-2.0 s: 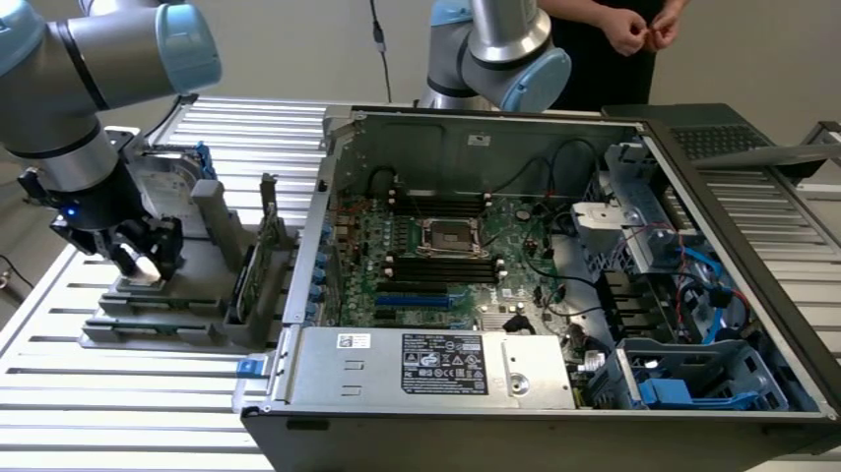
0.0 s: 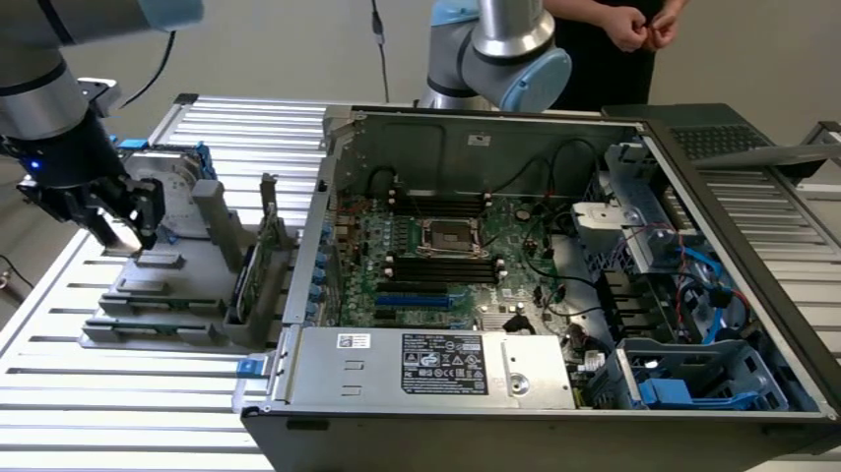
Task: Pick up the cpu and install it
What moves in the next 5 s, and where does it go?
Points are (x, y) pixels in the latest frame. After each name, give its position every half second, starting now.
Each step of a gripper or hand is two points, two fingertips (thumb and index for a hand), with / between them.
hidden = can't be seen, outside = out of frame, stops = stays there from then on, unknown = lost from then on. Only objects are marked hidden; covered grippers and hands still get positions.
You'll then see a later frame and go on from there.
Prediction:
square silver CPU: (122, 240) (118, 227) (115, 214) (119, 200) (132, 186) (149, 180) (167, 176) (186, 174) (205, 172) (228, 169) (252, 164)
hand on the right: (652, 28)/(649, 37) (652, 26)/(650, 35) (653, 24)/(650, 33) (652, 24)/(650, 33) (650, 23)/(650, 32) (649, 23)/(649, 31) (648, 21)/(649, 29) (647, 19)/(650, 27) (646, 18)/(650, 26) stops
gripper: (149, 245)/(112, 242) (142, 233)/(104, 230) (139, 219)/(100, 216) (148, 205)/(107, 202) (161, 193)/(118, 190) (176, 185)/(133, 181) (195, 183)/(152, 179) (216, 182)/(173, 178) (237, 180)/(194, 176) (258, 177)/(214, 173) (278, 173)/(234, 168)

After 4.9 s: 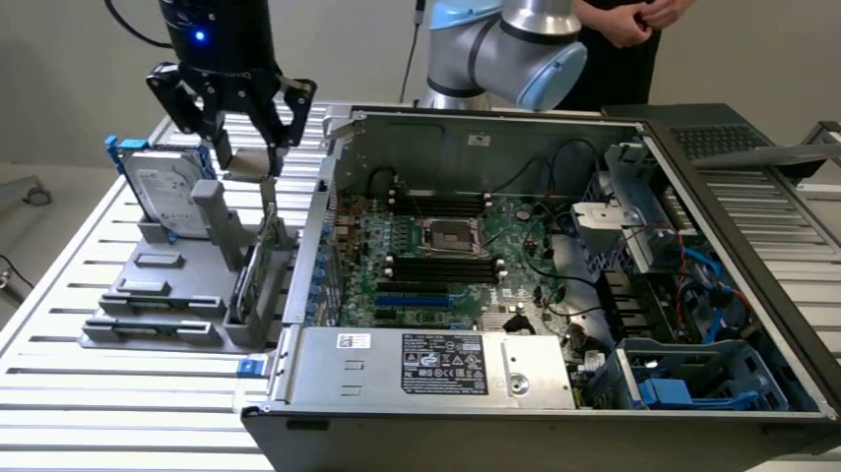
square silver CPU: (247, 165) (269, 160) (291, 157) (314, 155) (337, 157) (360, 159) (383, 161) (405, 163) (426, 164) (444, 166) (448, 167)
gripper: (274, 174)/(230, 169) (294, 168)/(250, 164) (316, 164)/(271, 159) (338, 162)/(293, 157) (360, 163)/(316, 158) (382, 164)/(338, 159) (404, 168)/(362, 163) (425, 170)/(384, 165) (445, 171)/(405, 167) (463, 172)/(425, 168) (469, 172)/(431, 168)

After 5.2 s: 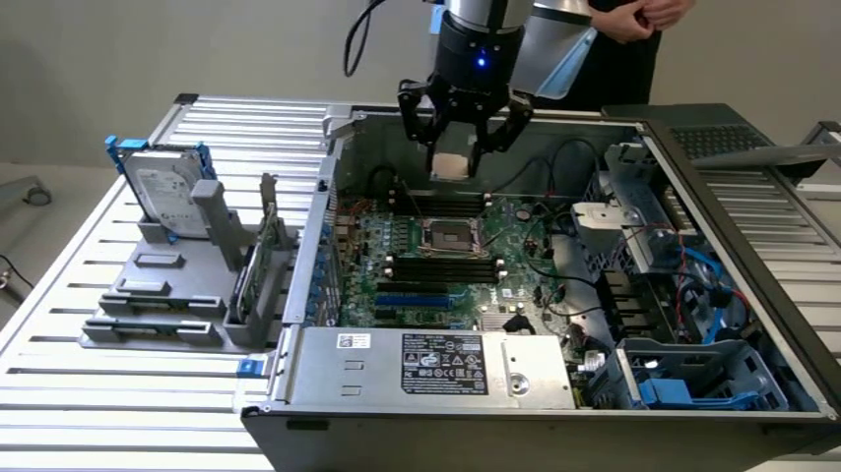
square silver CPU: (449, 168) (449, 173) (448, 178) (449, 183) (449, 188) (449, 193) (452, 196) stops
hand on the left: (649, 4)/(654, 26) (661, 5)/(664, 29) (673, 5)/(674, 33) (678, 23)/(678, 46) (683, 41)/(682, 59) (688, 59)/(685, 72) (685, 70)/(682, 84) (686, 83)/(684, 99) (688, 92)/(685, 110) stops
hand on the right: (641, 10)/(649, 20) (654, 12)/(660, 23) (666, 14)/(671, 26) (678, 29)/(679, 40) (689, 44)/(686, 54) (701, 59)/(694, 68) (697, 64)/(689, 73) (700, 71)/(690, 80) (704, 77)/(692, 86) stops
gripper: (468, 173)/(431, 169) (467, 178)/(430, 174) (466, 184)/(430, 180) (466, 189)/(430, 186) (466, 194)/(431, 190) (467, 197)/(432, 195) (468, 201)/(433, 199) stops

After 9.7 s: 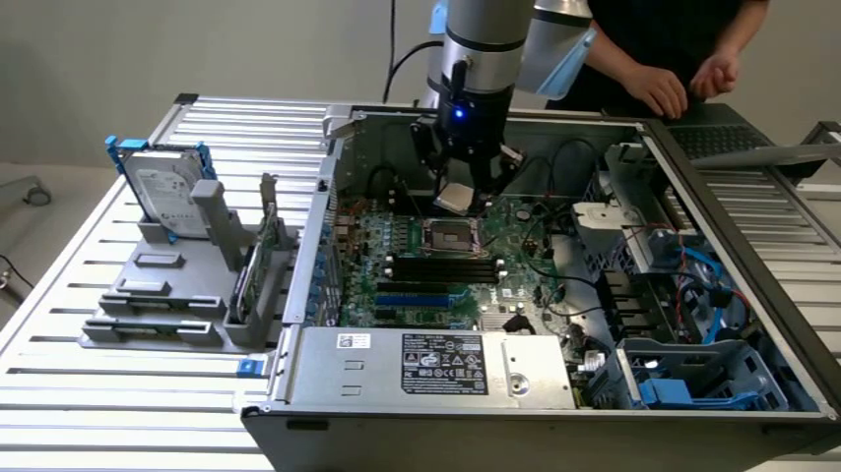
hand on the left: (685, 98)/(679, 117) (685, 98)/(679, 117) (685, 98)/(679, 117) (685, 98)/(679, 117) (685, 98)/(679, 117) (687, 97)/(681, 115) (695, 80)/(690, 96) (702, 69)/(698, 84) (706, 67)/(702, 81) stops
gripper: (473, 207)/(442, 194) (473, 208)/(443, 193) (473, 209)/(445, 193) (473, 210)/(446, 193) (472, 211)/(448, 193) (472, 214)/(449, 194) (471, 217)/(451, 196) (470, 220)/(453, 198) stops

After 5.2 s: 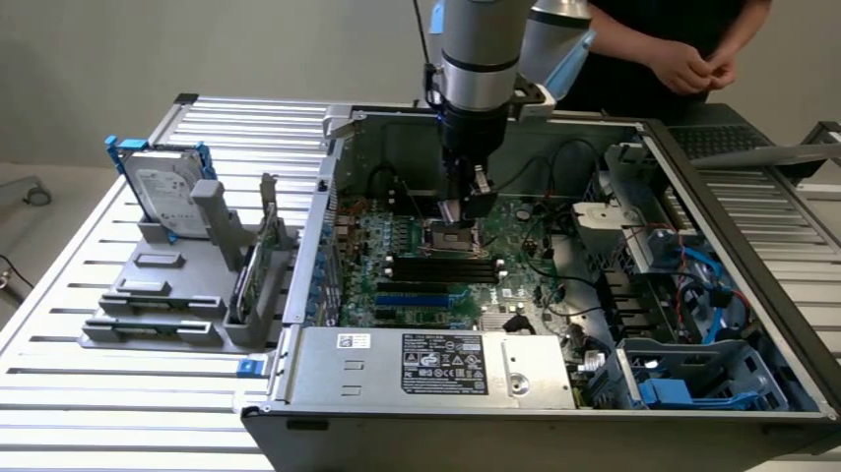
square silver CPU: (457, 210) (457, 212) (457, 213) (456, 214) (453, 216) (452, 218) (452, 220) stops
hand on the left: (712, 71)/(707, 83) (734, 50)/(729, 63) outside outside outside outside outside outside outside outside outside
hand on the right: (714, 71)/(708, 81) (735, 52)/(729, 64) (765, 24)/(757, 33) (784, 4)/(775, 5) (782, 3)/(771, 4) (778, 2)/(769, 3) stops
gripper: (466, 226)/(456, 202) (464, 227)/(456, 203) (462, 228)/(456, 204) (461, 230)/(456, 206) (457, 232)/(454, 208) (454, 233)/(452, 209) (454, 235)/(451, 211) stops

